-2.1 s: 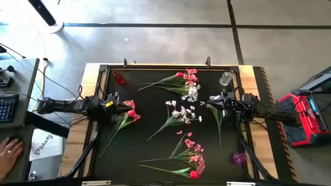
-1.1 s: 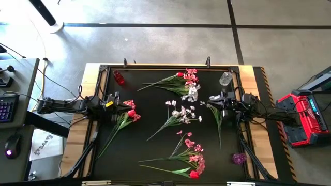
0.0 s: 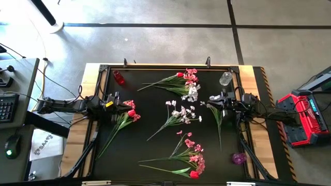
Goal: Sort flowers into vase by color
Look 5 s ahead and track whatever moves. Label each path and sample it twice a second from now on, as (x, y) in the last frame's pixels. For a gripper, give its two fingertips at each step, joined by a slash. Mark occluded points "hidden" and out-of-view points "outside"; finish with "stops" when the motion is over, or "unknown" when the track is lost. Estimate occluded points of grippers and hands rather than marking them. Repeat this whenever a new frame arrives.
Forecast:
white flower bunch: (218, 114) (218, 114) (218, 114) (218, 114) (218, 114) (218, 114) (218, 114) (218, 113) (212, 110) (210, 89) (224, 60)
left gripper: (132, 107)/(132, 108) (131, 102)/(131, 103) (130, 97)/(130, 98) (131, 93)/(131, 94) (137, 92)/(137, 94) (143, 93)/(143, 96) (145, 97)/(147, 101) (146, 101)/(148, 104) stops
right gripper: (207, 101)/(207, 103) (210, 96)/(210, 98) (213, 92)/(212, 94) (213, 88)/(212, 90) (204, 87)/(203, 90) (206, 100)/(209, 104) (211, 114)/(219, 115) (216, 119)/(222, 119) (212, 117)/(215, 117) (208, 99)/(211, 99) (220, 72)/(223, 72)

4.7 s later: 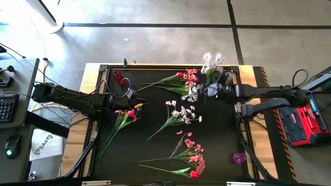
white flower bunch: (211, 76) (232, 49) (237, 46) (235, 45) (234, 44) (235, 46) (236, 48) (234, 53) (232, 59) stops
left gripper: (146, 100)/(148, 104) (146, 99)/(148, 103) (147, 98)/(149, 102) (147, 99)/(149, 102) (146, 96)/(148, 99) (145, 94)/(147, 97) (144, 94)/(147, 97) (145, 94)/(147, 97) (145, 96)/(147, 99) (143, 95)/(145, 98) (143, 97)/(145, 101)
right gripper: (208, 88)/(210, 88) (228, 61)/(231, 61) (233, 58)/(236, 58) (233, 58)/(235, 58) (232, 56)/(235, 57) (233, 58)/(235, 58) (232, 60)/(235, 61) (230, 64)/(233, 65) (227, 68)/(233, 69) (228, 66)/(237, 68) (209, 73)/(212, 81)

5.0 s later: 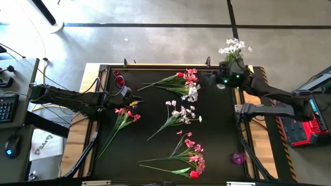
white flower bunch: (176, 118) (176, 118) (176, 118) (176, 118) (176, 118) (176, 119) (175, 119) (175, 116) (174, 113) (173, 110) (173, 110)
left gripper: (143, 97)/(145, 101) (143, 97)/(145, 100) (135, 106)/(135, 110) (131, 119)/(129, 124) (139, 124)/(137, 129) (151, 124)/(151, 129) (164, 124)/(165, 129) (163, 118)/(164, 122) (163, 113)/(163, 116) (162, 107)/(162, 110) (163, 107)/(163, 111)
right gripper: (209, 73)/(212, 81) (189, 67)/(191, 74) (177, 75)/(181, 83) (178, 90)/(184, 98) (181, 96)/(187, 103) (183, 98)/(189, 105) (186, 100)/(190, 107) (185, 96)/(191, 103) (184, 92)/(192, 99) (184, 88)/(192, 95) (185, 93)/(192, 99)

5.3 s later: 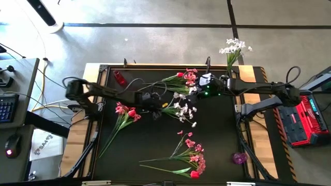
white flower bunch: (173, 110) (173, 110) (172, 98) (175, 79) (180, 68) (187, 69) (203, 68) (225, 69) (239, 71) stops
left gripper: (163, 107)/(164, 111) (163, 108)/(163, 111) (164, 102)/(164, 104) (167, 87)/(168, 89) (170, 82)/(171, 84) (172, 81)/(175, 88) (172, 81)/(175, 91) stops
right gripper: (186, 96)/(192, 102) (186, 96)/(192, 102) (183, 88)/(192, 95) (182, 90)/(189, 97) (178, 77)/(180, 83) (181, 79)/(182, 82) (194, 78)/(196, 81) (219, 81)/(220, 83) (234, 83)/(236, 85) (233, 83)/(235, 84) (232, 80)/(234, 82)

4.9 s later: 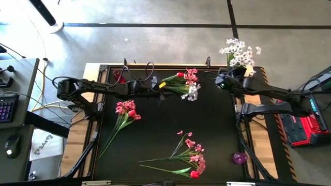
white flower bunch: (238, 70) (236, 67) (235, 64) stops
left gripper: (172, 83)/(174, 93) (170, 84)/(172, 94) (167, 86)/(168, 96) (164, 88)/(165, 97) (168, 84)/(169, 93) (167, 82)/(167, 91) (167, 82)/(168, 90) (168, 82)/(170, 90) (168, 85)/(169, 91) (167, 89)/(167, 93) (166, 93)/(166, 96)
right gripper: (232, 81)/(234, 83) (230, 76)/(232, 78) (227, 71)/(230, 74) (222, 68)/(228, 73) (218, 73)/(222, 80) (214, 76)/(217, 85) (211, 77)/(214, 86) (210, 77)/(213, 86) (209, 80)/(212, 89) stops

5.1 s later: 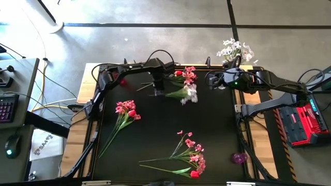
white flower bunch: (179, 95) (182, 100) (182, 100) (191, 95) (200, 89) (200, 89) (199, 91) (200, 92) (201, 90) (205, 87) (225, 77)
left gripper: (165, 94)/(165, 96) (169, 101)/(169, 103) (172, 100)/(172, 103) (178, 98)/(178, 100) (183, 96)/(185, 98) (187, 101)/(188, 103) (187, 106)/(189, 107) (187, 107)/(189, 108) (186, 105)/(189, 107) (184, 101)/(191, 102) (176, 91)/(185, 91)
right gripper: (209, 80)/(212, 89) (208, 83)/(211, 91) (206, 86)/(210, 97) (205, 95)/(209, 103) (204, 105)/(207, 110) (198, 103)/(204, 103) (193, 102)/(199, 98) (191, 104)/(195, 100) (192, 103)/(194, 101) (195, 100)/(197, 98) (214, 88)/(216, 86)

